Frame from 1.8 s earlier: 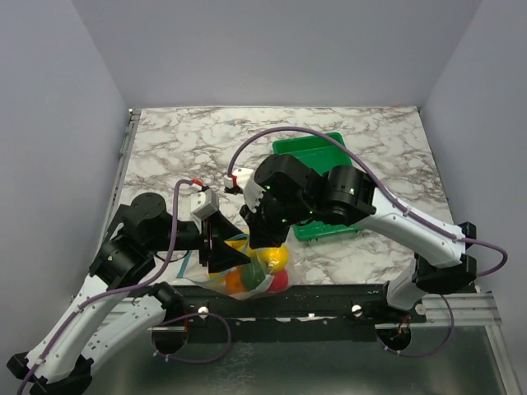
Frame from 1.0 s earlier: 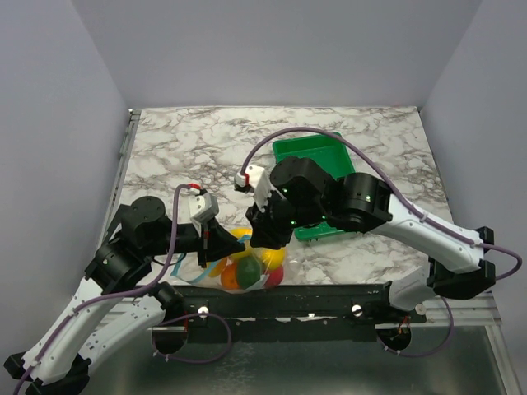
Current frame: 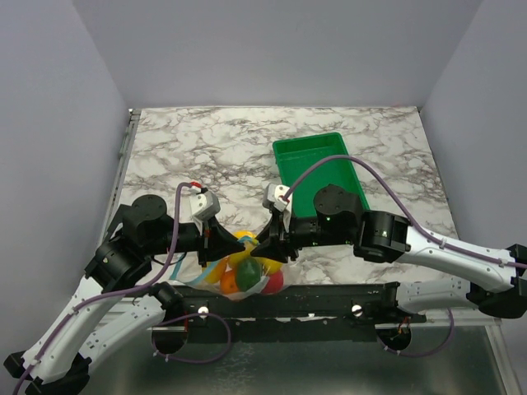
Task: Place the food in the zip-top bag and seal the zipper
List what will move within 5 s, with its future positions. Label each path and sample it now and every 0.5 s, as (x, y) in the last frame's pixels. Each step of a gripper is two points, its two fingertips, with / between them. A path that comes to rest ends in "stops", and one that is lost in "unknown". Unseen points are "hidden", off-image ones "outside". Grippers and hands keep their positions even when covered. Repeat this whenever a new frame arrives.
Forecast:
clear zip-top bag of fruit: (244, 266) (244, 265) (244, 265) (244, 265) (250, 274) (258, 284) (256, 287) (254, 287) (255, 287) (265, 283) (276, 270)
robot's left gripper: (246, 246)/(246, 246) (246, 247)/(246, 247) (245, 246)/(245, 246) (245, 248)/(245, 248) (245, 247)/(245, 251) (249, 237)/(251, 257) (255, 243)/(255, 256) (256, 252)/(256, 256) (255, 256)/(255, 256) (257, 252)/(257, 252) (257, 250)/(257, 250)
robot's right gripper: (251, 252)/(252, 244) (249, 247)/(249, 246) (251, 249)/(252, 245) (249, 246)/(249, 246) (251, 252)/(251, 252) (257, 264)/(257, 264) (254, 265)/(254, 265) (253, 265)/(253, 265) (253, 264)/(253, 264) (263, 257)/(263, 257) (279, 243)/(279, 243)

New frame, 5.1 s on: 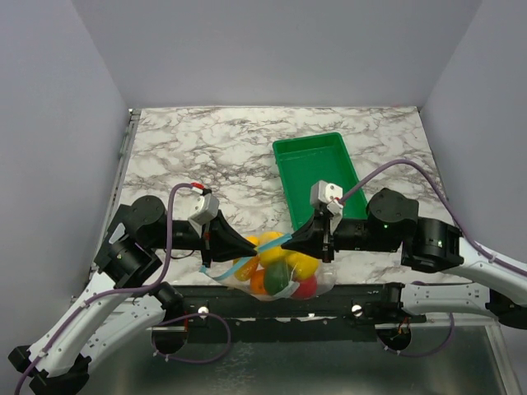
clear zip-top bag of fruit: (278, 266) (279, 261) (278, 248) (284, 238) (291, 225) (299, 212) (299, 211) (298, 211) (296, 215) (292, 225) (283, 234)
robot's left gripper: (257, 250)/(257, 250) (255, 246)/(255, 246) (251, 243)/(251, 243) (249, 243)/(249, 243) (248, 243)/(248, 243) (247, 243)/(247, 243) (246, 242)/(246, 242) (246, 233)/(246, 233) (240, 213)/(244, 217) (237, 207)/(248, 219) (251, 217)/(261, 234)
robot's right gripper: (282, 240)/(282, 240) (292, 226)/(292, 226) (300, 211)/(300, 211) (304, 200)/(304, 200) (315, 184)/(315, 184) (331, 171)/(331, 171) (334, 169)/(334, 169) (329, 174)/(329, 174) (311, 185)/(311, 185) (303, 194)/(303, 194) (289, 202)/(289, 202)

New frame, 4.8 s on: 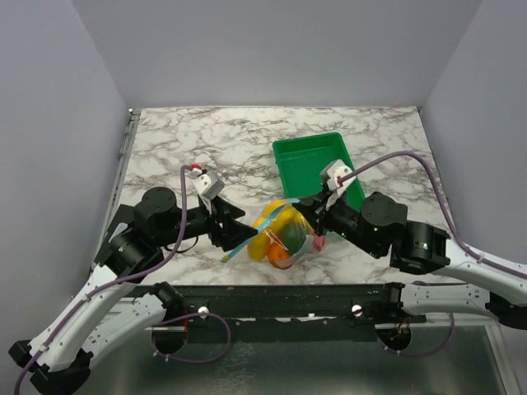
clear zip-top bag of fruit: (284, 233) (281, 234) (278, 233) (277, 230) (271, 231) (248, 220) (233, 201) (228, 189) (226, 183) (205, 171) (214, 172)
robot's left gripper: (247, 214)/(258, 230) (256, 220)/(265, 236) (263, 228)/(264, 231) (263, 229)/(263, 229) (256, 219)/(256, 219) (247, 202)/(247, 202) (232, 181)/(232, 181) (222, 160)/(222, 160) (219, 148)/(219, 148) (200, 136)/(200, 136) (221, 141)/(221, 141)
robot's right gripper: (294, 200)/(294, 200) (283, 201)/(283, 201) (276, 205)/(276, 205) (277, 204)/(277, 204) (282, 198)/(282, 198) (290, 195)/(297, 190) (301, 196)/(313, 189) (298, 204)/(311, 196) (294, 208)/(306, 200) (289, 211)/(301, 202) (287, 214)/(300, 204)

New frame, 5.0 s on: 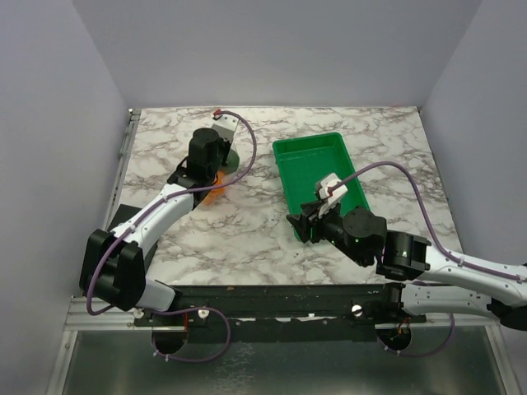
clear zip-top bag of fruit: (214, 172) (217, 180) (219, 187) (221, 192) stops
robot's left gripper: (220, 141)/(220, 141) (248, 164)/(248, 164) (247, 193)/(247, 193) (246, 197)/(248, 197) (245, 195)/(255, 197) (242, 192)/(254, 194) (223, 175)/(252, 183) (207, 169)/(237, 174) (190, 174)/(220, 173) (191, 178)/(220, 180) (191, 181)/(220, 185)
robot's right gripper: (287, 214)/(300, 204) (290, 214)/(303, 204) (289, 215)/(302, 205) (286, 218)/(302, 206) (285, 218)/(305, 205) (284, 216)/(307, 203) (295, 195)/(322, 185) (326, 169)/(355, 167) (348, 169)/(374, 171) (349, 189)/(374, 186) (355, 193)/(380, 185)

